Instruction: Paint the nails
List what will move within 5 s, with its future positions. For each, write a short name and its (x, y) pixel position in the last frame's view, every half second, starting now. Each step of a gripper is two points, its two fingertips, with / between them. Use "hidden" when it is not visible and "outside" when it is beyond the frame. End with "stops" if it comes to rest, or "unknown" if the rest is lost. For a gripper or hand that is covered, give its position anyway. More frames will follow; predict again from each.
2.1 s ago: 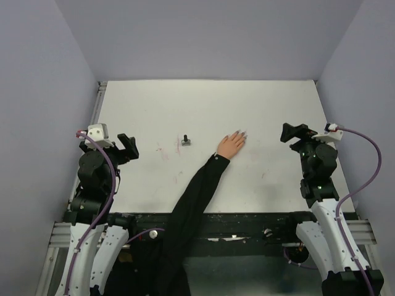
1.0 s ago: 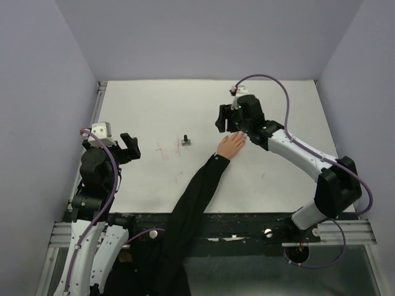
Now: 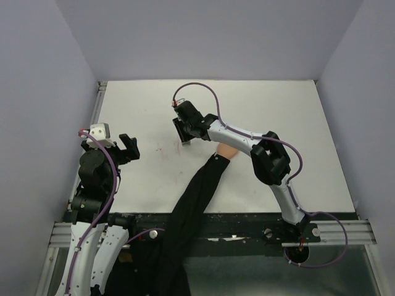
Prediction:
glass nail polish bottle: (186, 142) (186, 142) (181, 141) (174, 140) (173, 150) (171, 152) (170, 152) (171, 151) (172, 156) (175, 165) (175, 169)
black brush cap: (186, 138) (186, 138) (183, 136) (177, 135) (175, 145) (172, 148) (170, 148) (172, 147) (173, 152) (176, 159) (176, 163)
robot's left gripper: (111, 141)/(135, 137) (112, 141)/(135, 138) (133, 140)/(154, 143) (159, 146)/(176, 156) (166, 149)/(180, 158) (167, 149)/(178, 156) (169, 150)/(180, 157) (172, 151)/(178, 156) (173, 154)/(177, 157) (181, 169)/(182, 173) (182, 170)/(183, 174)
robot's right gripper: (181, 137)/(188, 134) (185, 137)/(185, 137) (182, 126)/(182, 126) (178, 134)/(178, 134) (175, 141)/(175, 141) (171, 146)/(171, 146) (170, 145)/(170, 145) (171, 142)/(171, 142) (172, 144)/(172, 144) (175, 159)/(175, 159) (178, 168)/(175, 155)

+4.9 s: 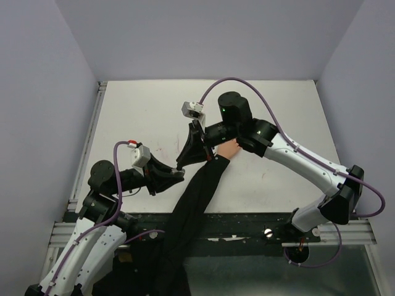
glass nail polish bottle: (178, 172) (163, 157) (149, 148) (148, 147) (146, 146) (147, 147) (147, 148) (149, 148) (155, 148) (157, 149) (152, 148)
black brush cap: (179, 166) (164, 149) (148, 139) (147, 138) (146, 137) hidden hidden hidden hidden hidden hidden
robot's left gripper: (183, 174)/(184, 178) (166, 152)/(169, 156) (152, 146)/(156, 147) (153, 145)/(157, 147) (152, 145)/(156, 146) (150, 146)/(154, 147) (152, 147)/(156, 148) (154, 146)/(158, 147) (163, 147)/(166, 149) (165, 147)/(168, 150) (157, 146)/(161, 147)
robot's right gripper: (177, 163)/(177, 162) (177, 147)/(185, 133) (152, 142)/(160, 137) (144, 142)/(151, 137) (141, 141)/(148, 137) (139, 141)/(147, 137) (138, 142)/(145, 139) (137, 141)/(143, 138) (137, 138)/(141, 136) (133, 140)/(140, 136) (142, 133)/(156, 127)

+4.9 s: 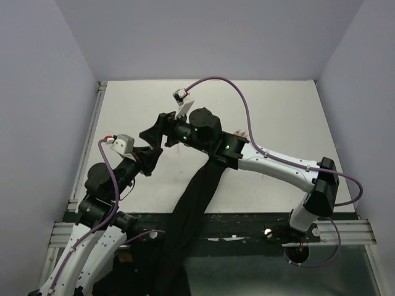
glass nail polish bottle: (153, 149) (150, 147) (149, 146) (150, 144) (153, 146) (163, 157) (169, 170) (168, 161) (163, 148) (159, 141) (157, 139)
black brush cap: hidden hidden (149, 136) (150, 135) (151, 134) hidden hidden (169, 147) (163, 139) (159, 132) (158, 130)
robot's left gripper: (158, 146)/(162, 148) (154, 144)/(157, 146) (154, 144)/(158, 146) (155, 144)/(159, 145) (157, 143)/(161, 144) (170, 152)/(173, 154) (180, 168)/(180, 172) (179, 161)/(180, 166) (168, 145)/(171, 149) (163, 139)/(166, 141) (164, 139)/(167, 141)
robot's right gripper: (141, 133)/(155, 128) (143, 136)/(154, 132) (141, 141)/(150, 137) (143, 139)/(149, 137) (144, 137)/(149, 135) (150, 147)/(152, 145) (161, 169)/(159, 166) (172, 180)/(165, 157) (173, 158)/(179, 138) (158, 135)/(167, 127) (154, 134)/(161, 128)

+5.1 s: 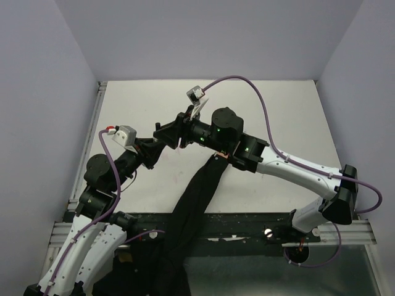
glass nail polish bottle: (157, 139) (157, 139) (157, 139) (158, 139) (165, 144) (172, 157) (173, 159) (173, 154) (166, 147) stops
black brush cap: (158, 129) (158, 129) (158, 129) (158, 129) (165, 134) (171, 148) (171, 151) (185, 126) (241, 118) (249, 128) (248, 132)
robot's left gripper: (164, 139)/(167, 141) (162, 138)/(166, 140) (163, 139)/(166, 141) (164, 139)/(167, 141) (173, 143)/(175, 146) (179, 155)/(181, 159) (182, 158)/(183, 162) (179, 154)/(181, 157) (170, 146)/(173, 149) stops
robot's right gripper: (154, 133)/(161, 128) (151, 132)/(158, 128) (150, 133)/(156, 129) (153, 130)/(155, 129) (160, 135)/(161, 133) (167, 150)/(168, 148) (169, 152)/(168, 149) (181, 124)/(182, 122) (239, 114)/(241, 114) (248, 125)/(250, 125) (247, 131)/(249, 131)

